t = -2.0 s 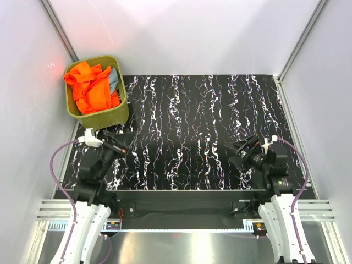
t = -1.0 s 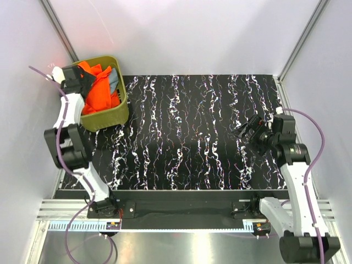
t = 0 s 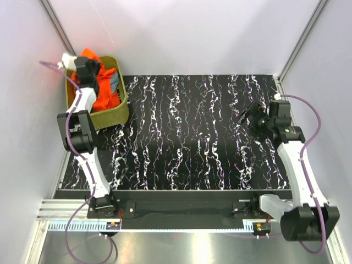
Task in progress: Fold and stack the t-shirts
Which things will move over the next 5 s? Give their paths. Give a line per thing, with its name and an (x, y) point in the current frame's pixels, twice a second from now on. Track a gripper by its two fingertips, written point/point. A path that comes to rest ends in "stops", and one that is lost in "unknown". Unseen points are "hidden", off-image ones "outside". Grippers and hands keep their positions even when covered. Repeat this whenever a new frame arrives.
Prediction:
orange t-shirt: (95, 82) (138, 108) (172, 147) (183, 162) (183, 162) (183, 162) (182, 160) (169, 163) (163, 164) (163, 161) (163, 159)
left gripper: (97, 67)/(100, 63) (141, 81)/(144, 77) (166, 119)/(169, 114) (144, 153)/(150, 147) (143, 143)/(152, 143) (144, 141)/(149, 141) (140, 134)/(144, 133) (130, 138)/(133, 135) (126, 139)/(128, 136) (124, 137)/(127, 134) (122, 135)/(125, 132)
right gripper: (236, 120)/(249, 133) (230, 130)/(244, 142) (221, 140)/(236, 150) (209, 151)/(223, 159) (207, 154)/(222, 158) (210, 154)/(219, 156) (217, 147)/(222, 149) (219, 141)/(224, 146) (206, 139)/(211, 145) (193, 140)/(197, 144) (179, 140)/(183, 144)

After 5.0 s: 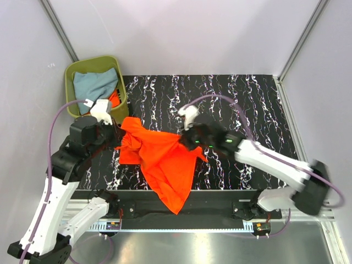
orange t-shirt: (163, 159) (171, 150) (191, 137) (213, 129) (213, 129) (212, 129) (210, 129) (202, 126) (199, 136) stops
left gripper: (122, 135)/(125, 132) (131, 124)/(133, 121) (142, 105)/(148, 103) (148, 108)/(158, 108) (160, 149)/(168, 150) (162, 142)/(168, 141) (163, 130)/(167, 128) (152, 128)/(155, 125) (141, 137)/(148, 135) (142, 151)/(154, 149) (153, 142)/(161, 140)
right gripper: (179, 140)/(183, 144) (199, 115)/(202, 119) (219, 100)/(224, 102) (227, 116)/(239, 118) (219, 158)/(234, 165) (223, 161)/(234, 167) (229, 160)/(234, 164) (246, 132)/(248, 136) (244, 138)/(249, 142) (240, 142)/(248, 147) (238, 141)/(249, 147)

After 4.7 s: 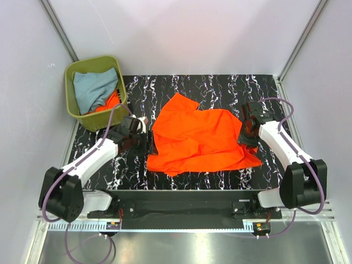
orange t-shirt: (198, 140) (200, 137) (201, 136) (201, 136) (201, 137) (201, 137) (200, 138) (200, 138) (199, 138) (197, 135) (195, 130)
left gripper: (146, 156)/(158, 154) (159, 130)/(164, 127) (159, 128)/(162, 126) (150, 143)/(155, 141) (146, 150)/(151, 148) (145, 148)/(149, 146) (144, 146)/(147, 144) (144, 147)/(146, 144) (144, 145)/(147, 143) (144, 142)/(146, 140) (144, 139)/(146, 136)
right gripper: (238, 142)/(247, 147) (239, 140)/(251, 146) (238, 142)/(251, 150) (235, 147)/(248, 156) (233, 151)/(247, 160) (233, 152)/(245, 162) (233, 153)/(245, 164) (244, 155)/(253, 167) (244, 156)/(253, 167) (241, 145)/(252, 155) (241, 141)/(251, 151)

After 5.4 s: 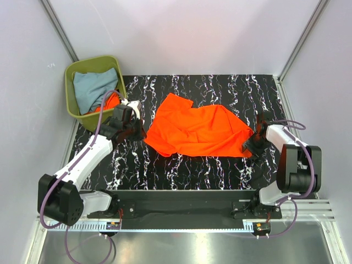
orange t-shirt: (195, 130) (195, 130) (199, 118) (203, 104) (200, 101) (192, 138) (205, 148) (203, 134) (203, 133) (202, 135) (201, 137)
left gripper: (144, 139)/(146, 136) (144, 140)/(146, 138) (148, 107)/(150, 104) (143, 74)/(146, 71) (114, 62)/(116, 58) (116, 63)/(117, 59) (162, 89)/(165, 86) (164, 89)/(166, 86) (162, 95)/(165, 93) (160, 104)/(163, 102) (157, 114)/(160, 111)
right gripper: (242, 149)/(251, 158) (245, 151)/(250, 157) (258, 116)/(261, 120) (274, 83)/(276, 86) (292, 79)/(292, 83) (283, 88)/(284, 92) (258, 106)/(260, 109) (254, 101)/(256, 104) (254, 101)/(256, 104) (253, 105)/(255, 108) (253, 109)/(255, 112)

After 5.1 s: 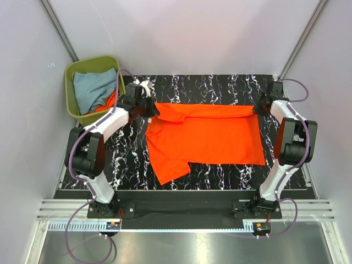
left gripper: (157, 116)/(159, 114) (157, 120)/(160, 118) (157, 122)/(160, 120) (157, 118)/(162, 116) (155, 112)/(163, 110) (153, 110)/(161, 109) (152, 106)/(160, 104) (150, 127)/(157, 122) (148, 156)/(156, 151) (150, 172)/(156, 168) (152, 170)/(156, 167)
right gripper: (252, 110)/(255, 113) (254, 111)/(256, 114) (253, 112)/(255, 115) (256, 102)/(261, 106) (259, 90)/(267, 97) (253, 102)/(260, 108) (252, 98)/(260, 107) (252, 112)/(265, 126) (247, 134)/(259, 147) (243, 147)/(254, 160) (248, 150)/(257, 162)

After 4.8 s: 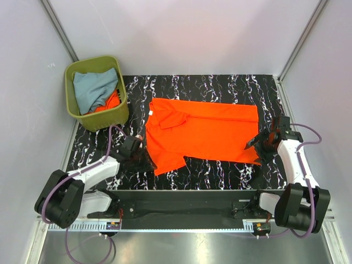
orange t-shirt: (200, 133) (200, 133) (200, 133) (200, 133) (201, 131) (204, 123) (206, 121) stops
left gripper: (152, 170)/(157, 167) (152, 170)/(155, 167) (152, 168)/(155, 166) (152, 166)/(155, 163) (153, 152)/(156, 150) (157, 122)/(159, 119) (158, 113)/(160, 111) (157, 115)/(160, 113) (152, 134)/(160, 132) (151, 140)/(159, 138) (152, 135)/(155, 133)
right gripper: (245, 148)/(255, 161) (254, 152)/(261, 164) (254, 158)/(259, 163) (255, 159)/(257, 163) (256, 152)/(259, 155) (259, 133)/(262, 135) (258, 123)/(261, 126) (256, 118)/(260, 122) (253, 126)/(263, 133) (251, 129)/(263, 137) (250, 130)/(262, 137)

